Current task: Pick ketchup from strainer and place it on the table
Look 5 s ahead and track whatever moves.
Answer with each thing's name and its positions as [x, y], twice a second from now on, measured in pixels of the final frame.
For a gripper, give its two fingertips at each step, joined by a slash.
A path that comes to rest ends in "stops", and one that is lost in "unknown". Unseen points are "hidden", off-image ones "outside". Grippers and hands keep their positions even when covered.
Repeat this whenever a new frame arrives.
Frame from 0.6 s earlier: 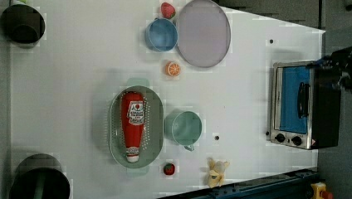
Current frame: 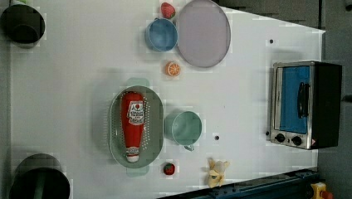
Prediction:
red ketchup bottle: [133, 124] [133, 124] [133, 124] [133, 124] [133, 124] [133, 124] [135, 125] [138, 127] [154, 128] [183, 121] [222, 106]
black robot gripper: [342, 99]/[349, 99] [266, 118]/[271, 120] [189, 137]/[194, 141] [147, 135]/[151, 139] [135, 130]/[138, 131] [125, 128]/[129, 129] [126, 126]/[129, 127] [130, 123]/[133, 125] [145, 122]/[149, 124] [175, 113]/[180, 115] [215, 99]/[220, 100]

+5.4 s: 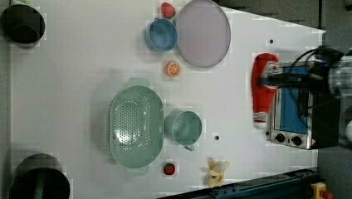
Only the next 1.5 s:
red ketchup bottle: [264, 88] [287, 98] [261, 104] [235, 110]
black robot gripper: [257, 82]/[262, 82] [283, 89]/[288, 88] [260, 95]/[265, 94] [238, 101]/[243, 100]

